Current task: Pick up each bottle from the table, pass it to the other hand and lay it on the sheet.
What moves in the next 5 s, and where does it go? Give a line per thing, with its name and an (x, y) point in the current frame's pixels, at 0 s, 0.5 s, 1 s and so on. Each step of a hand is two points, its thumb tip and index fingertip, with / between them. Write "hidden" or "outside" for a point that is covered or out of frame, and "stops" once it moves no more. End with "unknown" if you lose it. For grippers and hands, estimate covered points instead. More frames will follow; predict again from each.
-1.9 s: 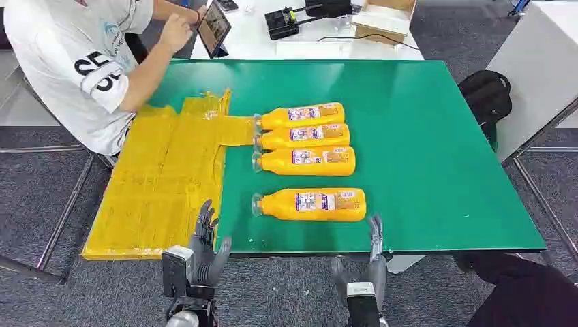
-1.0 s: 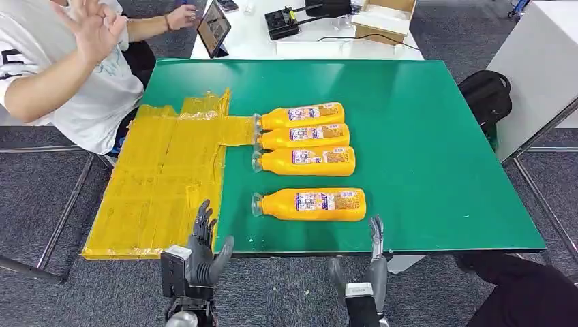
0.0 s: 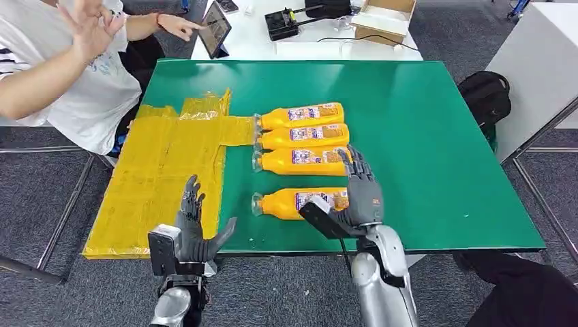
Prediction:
orange detergent bottle: (312, 204) (312, 203) (312, 200) (312, 200) (314, 196) (311, 194) (304, 193) (285, 204) (308, 162) (298, 162) (274, 187)
left robot hand: (235, 218)/(195, 176) (231, 211)/(191, 169) (228, 210)/(189, 169) (229, 210)/(189, 169) (231, 213)/(192, 172) (233, 214)/(195, 175) (233, 214)/(196, 176) (233, 215)/(195, 177) (226, 213)/(187, 179) (239, 217)/(208, 177) (257, 225)/(229, 181)
right robot hand: (313, 201)/(340, 151) (305, 187)/(323, 155) (302, 202)/(307, 169) (302, 202)/(307, 170) (314, 201)/(326, 169) (326, 203)/(338, 173) (326, 207)/(334, 182) (314, 221)/(318, 192) (329, 201)/(349, 163) (319, 206)/(345, 162) (297, 229)/(319, 184)
human hand (white-shirted person's right) on the left: (123, 18)/(98, 0) (118, 29)/(108, 2) (121, 18)/(126, 2) (132, 27)/(140, 21) (144, 39)/(152, 44) (141, 38)/(146, 46) (131, 42)/(138, 49) (125, 44)/(134, 50) (121, 47)/(130, 51) (163, 63)/(171, 65) (242, 118)/(253, 127)
human hand (white-shirted person's left) on the right: (191, 26)/(206, 27) (157, 22)/(165, 30) (144, 5)/(149, 0) outside (153, 4)/(163, 2) (143, 10)/(164, 9) (148, 27)/(167, 29) (154, 55)/(167, 56) (165, 60)/(177, 60) outside outside

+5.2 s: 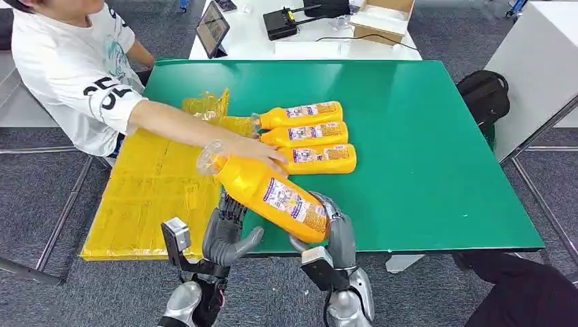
orange detergent bottle: (269, 194) (248, 212) (235, 223) (232, 223) (219, 210) (190, 177) (160, 144) (162, 155) (172, 177) (178, 188) (177, 184)
orange detergent bottle: (308, 159) (320, 188) (328, 205) stops
left robot hand: (261, 229)/(231, 185) (262, 231)/(237, 185) (259, 232)/(241, 187) (253, 229)/(240, 191) (242, 215)/(222, 185) (213, 183)/(181, 159) (185, 152)/(140, 133) (186, 162)/(151, 142) (195, 183)/(174, 159) (201, 190)/(185, 162) (199, 180)/(180, 151)
right robot hand: (292, 237)/(312, 192) (275, 253)/(294, 209) (262, 263)/(280, 219) (257, 264)/(274, 220) (257, 259)/(271, 214) (265, 245)/(268, 197) (273, 231)/(265, 180) (285, 226)/(276, 171) (298, 222)/(290, 164) (305, 220)/(299, 160) (309, 220)/(305, 161)
human hand (white-shirted person's right) on the left: (275, 149)/(289, 162) (285, 174)/(299, 188) (255, 132)/(266, 141) (163, 28)/(165, 29) (107, 2)/(101, 0) outside outside outside outside outside outside
dark-clothed person's hand: outside outside outside outside outside outside (536, 298)/(511, 285) (519, 295)/(494, 282) (497, 291)/(473, 279) (488, 288)/(463, 276) (511, 286)/(483, 272)

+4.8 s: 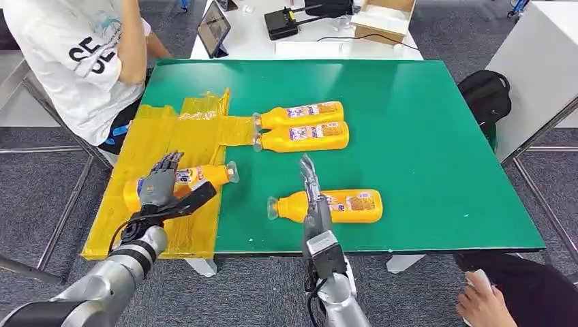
orange detergent bottle: (177, 184) (178, 184) (174, 146) (170, 109) (172, 103) stops
orange detergent bottle: (329, 206) (329, 206) (329, 206) (329, 206) (329, 206) (329, 206) (329, 205) (329, 204) (334, 203) (340, 201) (347, 199)
left robot hand: (201, 182)/(180, 153) (197, 176)/(180, 148) (185, 168)/(142, 140) (173, 161)/(105, 132) (169, 160)/(93, 129) (174, 169)/(99, 140) (181, 174)/(108, 145) (186, 178)/(117, 149) (189, 180)/(122, 151) (190, 181)/(124, 152) (191, 183)/(127, 154)
right robot hand: (305, 220)/(301, 160) (314, 220)/(312, 163) (295, 215)/(303, 164) (276, 210)/(293, 165) (277, 218)/(293, 167) (285, 228)/(294, 182) (292, 227)/(299, 185) (299, 224)/(306, 185) (305, 220)/(312, 183) (310, 217)/(318, 180) (315, 214)/(324, 177)
human hand (white-shirted person's right) on the left: outside (157, 110)/(169, 117) (147, 101)/(154, 108) (137, 91)/(139, 99) (134, 77)/(141, 87) (144, 35)/(154, 40) (149, 28)/(159, 31) (152, 30)/(162, 34) (150, 29)/(160, 33) (145, 24)/(155, 28) (139, 20)/(149, 23)
dark-clothed person's hand: (495, 288)/(468, 275) (535, 284)/(506, 267) outside outside outside outside outside outside outside outside outside

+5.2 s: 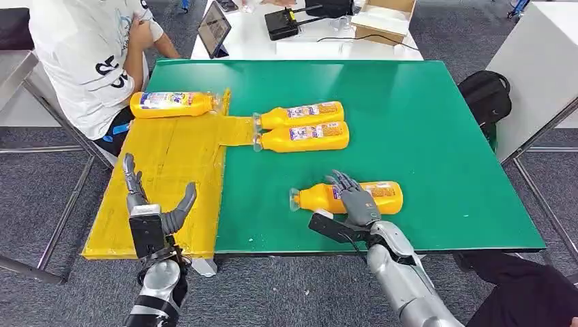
orange detergent bottle: (350, 198) (351, 196) (351, 196) (353, 196) (353, 197) (353, 198) (348, 196) (340, 192) (322, 165) (396, 136) (406, 144)
left robot hand: (191, 183)/(128, 154) (194, 184)/(132, 155) (197, 186)/(137, 156) (200, 188)/(141, 159) (201, 189)/(143, 160) (203, 190)/(146, 160) (208, 189)/(153, 158) (215, 187)/(162, 155) (216, 187)/(163, 155) (226, 191)/(179, 161) (238, 197)/(199, 163)
right robot hand: (317, 212)/(326, 176) (316, 203)/(328, 166) (315, 196)/(324, 157) (321, 198)/(328, 162) (336, 203)/(345, 167) (352, 203)/(365, 171) (357, 203)/(370, 174) (355, 204)/(367, 178) (349, 196)/(360, 161) (390, 180)/(433, 147) (397, 188)/(449, 157)
human hand (white-shirted person's right) on the left: (137, 18)/(147, 22) (138, 18)/(146, 21) (138, 20)/(146, 23) (138, 22)/(147, 25) (136, 25)/(144, 28) (135, 28)/(143, 31) (135, 31)/(143, 33) (135, 32)/(143, 35) (133, 33)/(141, 36) (135, 40)/(144, 43) (135, 38)/(143, 42)

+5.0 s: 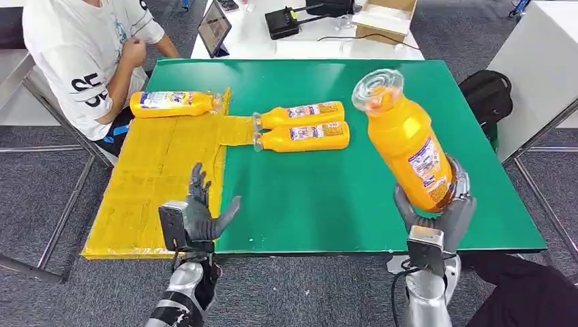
orange detergent bottle: (406, 144) (365, 162) (325, 180) (284, 199) (269, 207) (255, 216) (245, 217) (242, 206) (203, 160) (168, 162) (153, 171)
orange detergent bottle: (303, 137) (303, 137) (303, 137) (303, 137) (315, 163) (326, 189) (332, 205) stops
left robot hand: (238, 197)/(199, 163) (253, 209)/(216, 170) (268, 220)/(232, 177) (283, 232)/(249, 183) (277, 230)/(252, 188) (272, 229)/(255, 192) (269, 224)/(255, 191) (267, 215)/(250, 183) (231, 164)/(203, 147) (197, 166)/(171, 140) (181, 177)/(161, 146)
right robot hand: (397, 188)/(449, 157) (365, 206)/(407, 171) (333, 225)/(365, 185) (301, 243)/(323, 200) (285, 250)/(306, 207) (270, 257)/(289, 214) (257, 260)/(276, 211) (246, 256)/(269, 196) (252, 248)/(244, 196) (294, 230)/(296, 168) (319, 219)/(328, 150)
human hand (white-shirted person's right) on the left: (135, 38)/(143, 42) (163, 55)/(173, 53) (192, 72)/(202, 65) (220, 89)/(232, 77) (248, 126)/(259, 124) (276, 163)/(286, 171) (234, 146)/(246, 155) (88, 50)/(105, 46) (118, 29)/(126, 30) stops
dark-clothed person's hand: outside outside outside outside outside outside outside outside (555, 305)/(527, 290) (518, 299)/(493, 285) (491, 296)/(468, 285)

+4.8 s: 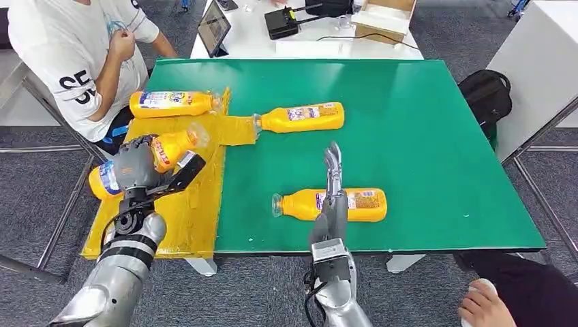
orange detergent bottle: (147, 163) (162, 184) (165, 193) (168, 190) stops
orange detergent bottle: (332, 205) (332, 205) (332, 205) (332, 205) (332, 205) (332, 205) (332, 205) (332, 205) (332, 204) (337, 195) (342, 189)
left robot hand: (177, 167)/(152, 136) (186, 191)/(174, 162) (191, 201)/(181, 172) (194, 192)/(178, 162) (193, 179)/(180, 155) (178, 169)/(163, 149) (135, 153)/(82, 142) (162, 172)/(93, 152) (171, 178)/(101, 155) (180, 179)/(117, 155) (188, 181)/(128, 154)
right robot hand: (319, 220)/(327, 151) (320, 219)/(330, 149) (316, 219)/(320, 152) (310, 220)/(312, 157) (301, 221)/(303, 160) (295, 220)/(300, 162) (278, 220)/(297, 164) (317, 214)/(330, 167) (329, 210)/(338, 171) (338, 202)/(350, 168) (349, 198)/(361, 166)
dark-clothed person's hand: (495, 294)/(472, 283) (485, 298)/(462, 287) (492, 297)/(463, 287) (507, 297)/(476, 285) (536, 300)/(504, 284) (564, 316)/(542, 298) outside outside outside outside outside

